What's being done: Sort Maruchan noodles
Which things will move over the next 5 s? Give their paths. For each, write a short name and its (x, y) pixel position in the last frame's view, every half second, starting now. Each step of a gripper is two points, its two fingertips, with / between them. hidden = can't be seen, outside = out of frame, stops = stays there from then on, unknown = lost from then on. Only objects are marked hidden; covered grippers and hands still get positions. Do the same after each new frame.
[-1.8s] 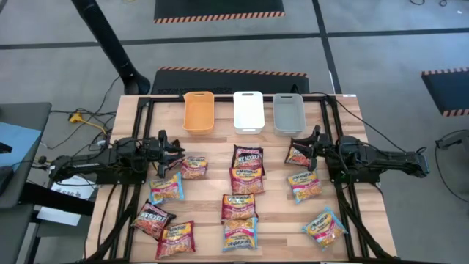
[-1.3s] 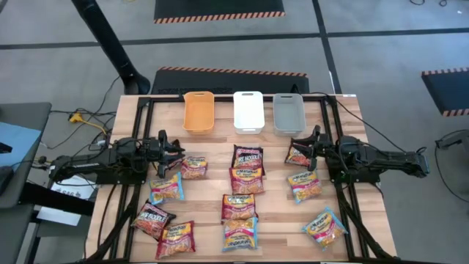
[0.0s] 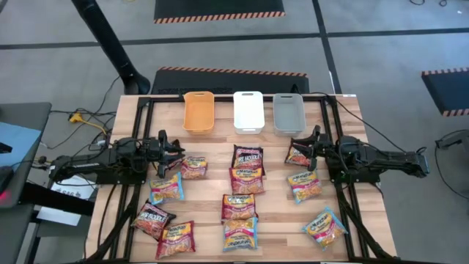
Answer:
robot's left gripper: (185, 151)/(185, 155) (185, 151)/(185, 155) (185, 149)/(185, 153) (183, 143)/(184, 147) stops
robot's right gripper: (291, 145)/(292, 141) (291, 145)/(292, 141) (291, 145)/(292, 140) (296, 138)/(297, 133) (318, 127)/(319, 121) (334, 119)/(336, 113) (315, 118)/(319, 107) (284, 122)/(288, 109) (269, 134)/(270, 122) (260, 142)/(259, 132) (252, 146)/(252, 137)

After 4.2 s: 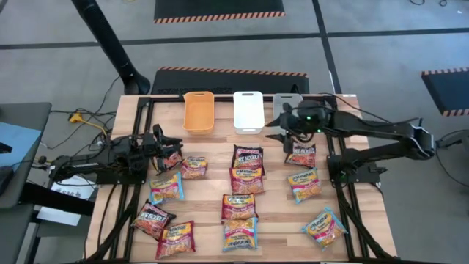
black Maruchan Fire Noodle packet: (248, 160) (248, 160) (248, 160) (247, 160) (246, 159) (248, 159) (251, 153) (257, 137) (268, 112) (280, 98) (284, 95)
robot's right gripper: (265, 137)/(265, 126) (256, 144)/(256, 134) (251, 150)/(250, 141) (251, 157)/(250, 148) (251, 156)/(251, 150) (252, 153)/(252, 153) (252, 148)/(252, 147) (259, 134)/(259, 134) (272, 108)/(272, 108) (284, 92)/(284, 92) (288, 92)/(288, 92)

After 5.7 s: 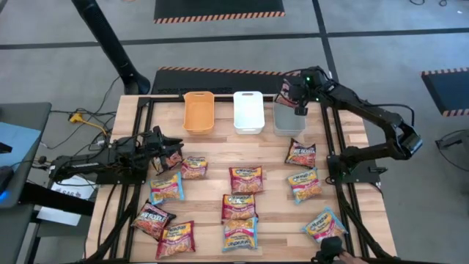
black Maruchan Fire Noodle packet: (288, 94) (289, 96) (289, 98) (289, 100) (288, 104) (288, 107) stops
robot's right gripper: (292, 91)/(292, 91) (292, 94)/(292, 93) (291, 98)/(291, 98) (292, 96)/(292, 94) (291, 97)/(292, 92) (290, 103)/(290, 98) (287, 112)/(289, 108) (291, 108)/(294, 106) (291, 114)/(294, 111) (290, 114)/(293, 112) (290, 119)/(293, 117)

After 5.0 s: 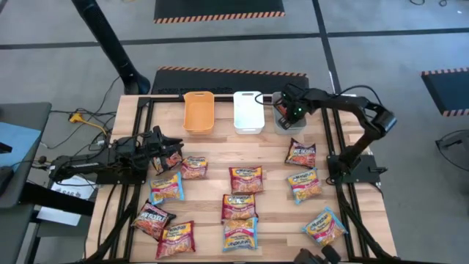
robot's left gripper: (183, 141)/(184, 144) (183, 140)/(184, 144) (183, 141)/(184, 144) (183, 141)/(184, 144) (183, 141)/(184, 144) (182, 139)/(183, 143) (182, 140)/(183, 144) (181, 137)/(183, 143) (171, 127)/(173, 137) (182, 130)/(184, 139) (192, 143)/(193, 151)
robot's right gripper: (290, 119)/(293, 117) (288, 112)/(291, 110) (288, 109)/(291, 107) (288, 106)/(291, 104) (288, 104)/(292, 101) (282, 105)/(285, 102) (274, 114)/(277, 110) (268, 121)/(270, 116) (264, 126)/(266, 121) (255, 132)/(257, 127) (254, 137)/(255, 132)

